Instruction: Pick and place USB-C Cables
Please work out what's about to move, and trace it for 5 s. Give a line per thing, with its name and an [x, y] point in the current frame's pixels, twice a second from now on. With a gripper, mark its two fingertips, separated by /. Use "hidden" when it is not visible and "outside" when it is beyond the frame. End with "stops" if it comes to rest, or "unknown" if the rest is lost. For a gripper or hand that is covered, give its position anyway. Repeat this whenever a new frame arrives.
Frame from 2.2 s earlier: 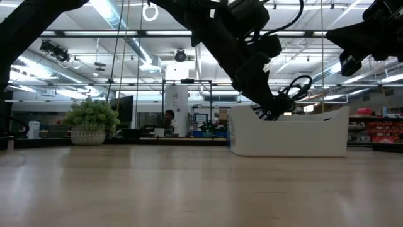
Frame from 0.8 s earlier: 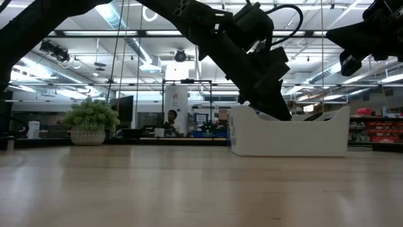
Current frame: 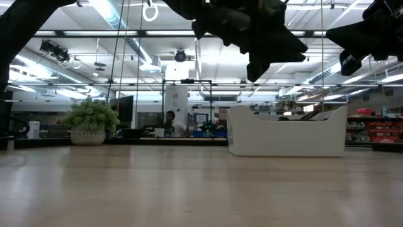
left gripper: [305, 59]/[307, 49] [345, 24]/[347, 16] [359, 10]/[362, 7] outside outside outside outside outside outside outside outside

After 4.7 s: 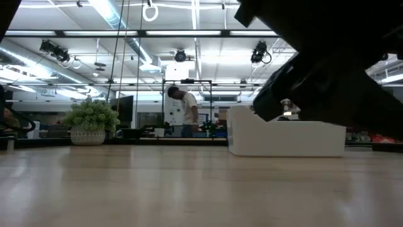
light grey coiled USB-C cable: hidden hidden hidden [397, 209] hidden hidden hidden hidden [383, 53] [340, 71] [297, 89]

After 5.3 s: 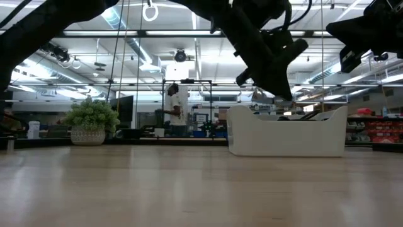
light grey coiled USB-C cable: [271, 100] [273, 112] hidden hidden hidden hidden hidden hidden hidden hidden hidden
left gripper: [288, 101]/[292, 98] [287, 112]/[292, 110] [280, 102]/[290, 99] outside outside outside outside outside outside outside outside
right gripper: [326, 30]/[327, 25] [326, 30]/[327, 25] [326, 30]/[327, 25] [326, 29]/[327, 25] [326, 28]/[327, 24] [326, 35]/[327, 30] [326, 47]/[327, 42] stops

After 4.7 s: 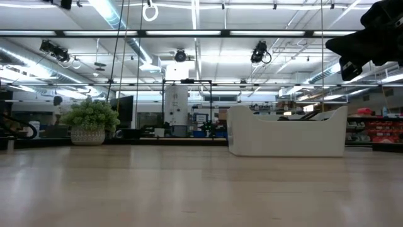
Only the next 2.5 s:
left gripper: outside [81, 34]/[82, 9] [80, 42]/[81, 23] [80, 47]/[80, 32] stops

